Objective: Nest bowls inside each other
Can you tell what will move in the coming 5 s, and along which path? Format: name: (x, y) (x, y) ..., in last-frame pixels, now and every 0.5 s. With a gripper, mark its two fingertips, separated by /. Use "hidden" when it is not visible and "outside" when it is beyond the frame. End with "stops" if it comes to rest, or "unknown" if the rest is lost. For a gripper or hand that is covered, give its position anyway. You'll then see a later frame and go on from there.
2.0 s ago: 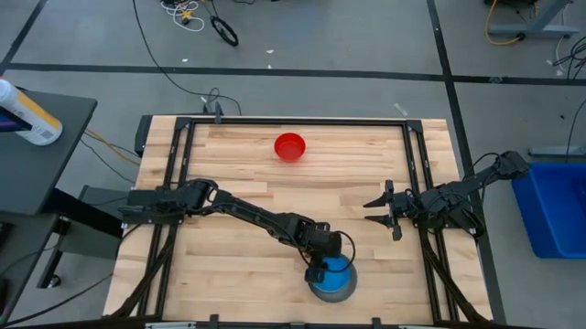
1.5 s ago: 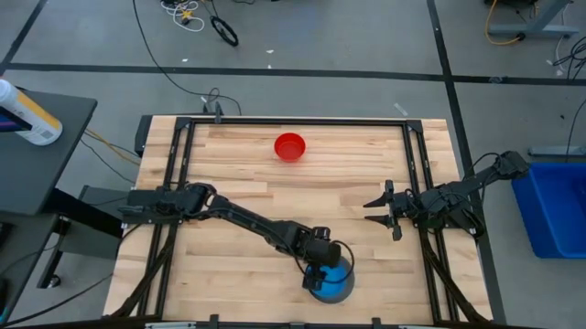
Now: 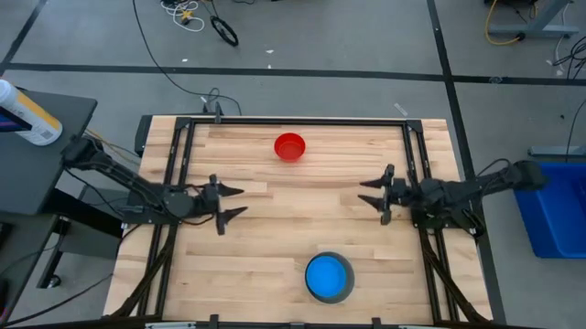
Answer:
red bowl: (289, 147) (289, 147) (289, 147) (289, 147) (289, 147) (289, 147) (289, 147) (290, 149) (290, 156) (309, 176) (331, 207)
robot's left gripper: (245, 191)/(248, 207) (239, 182)/(245, 198) (237, 179)/(244, 195) (236, 175)/(244, 191) stops
robot's right gripper: (358, 196)/(359, 184) (309, 181)/(309, 171) (301, 165)/(305, 155) (289, 178)/(290, 169) (286, 171)/(287, 161) (291, 161)/(293, 152) (291, 168)/(293, 160) (293, 166)/(293, 162) (276, 173)/(276, 173) (301, 181)/(301, 181) (338, 222)/(338, 222)

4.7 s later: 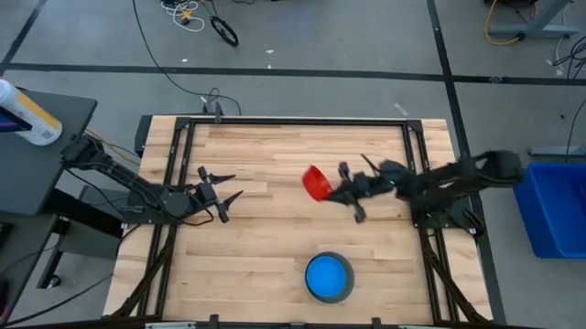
red bowl: (317, 184) (337, 220) (339, 248) (330, 271) (328, 271) (330, 270) (332, 268) (330, 270) stops
robot's right gripper: (323, 198)/(323, 198) (346, 238)/(346, 238) (344, 268)/(344, 268) (334, 292)/(334, 292) (328, 288)/(328, 288) (331, 288)/(331, 288) (333, 286)/(333, 286) (333, 292)/(333, 289) (332, 293)/(330, 282) (334, 280)/(329, 268) (375, 239)/(372, 230)

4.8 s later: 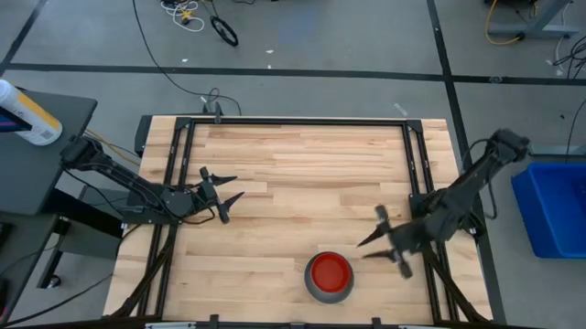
robot's left gripper: (237, 177)/(244, 192) (239, 181)/(245, 196) (238, 180)/(245, 195) (237, 178)/(244, 192) (230, 185)/(234, 201) (218, 220)/(210, 237) (225, 196)/(223, 213) (233, 182)/(233, 198) (234, 178)/(233, 194) (233, 178)/(233, 193) (231, 169)/(234, 184)
robot's right gripper: (362, 258)/(358, 247) (379, 229)/(376, 221) (387, 246)/(383, 239) (386, 244)/(384, 240) (400, 256)/(396, 253) (400, 257)/(396, 253) (401, 258)/(397, 254) (396, 255)/(392, 251) (375, 226)/(373, 222) (363, 200)/(362, 196) (362, 190)/(362, 186)

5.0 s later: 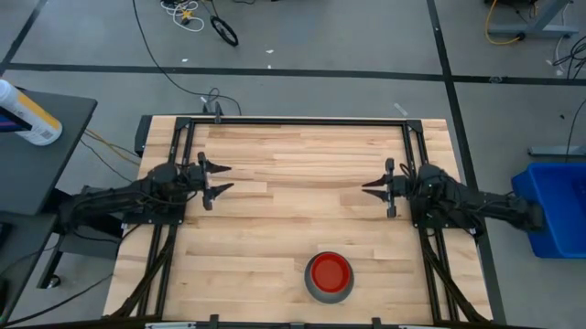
robot's left gripper: (231, 169)/(234, 184) (233, 168)/(235, 182) (236, 170)/(235, 185) (237, 177)/(236, 192) (239, 181)/(237, 197) (238, 182)/(237, 197) (237, 184)/(235, 199) (230, 173)/(230, 188) (231, 183)/(230, 198) stops
robot's right gripper: (362, 190)/(362, 186) (364, 178)/(365, 174) (364, 177)/(364, 174) (361, 181)/(361, 177) (361, 185)/(362, 181) (363, 186)/(364, 182) (366, 188)/(366, 184) stops

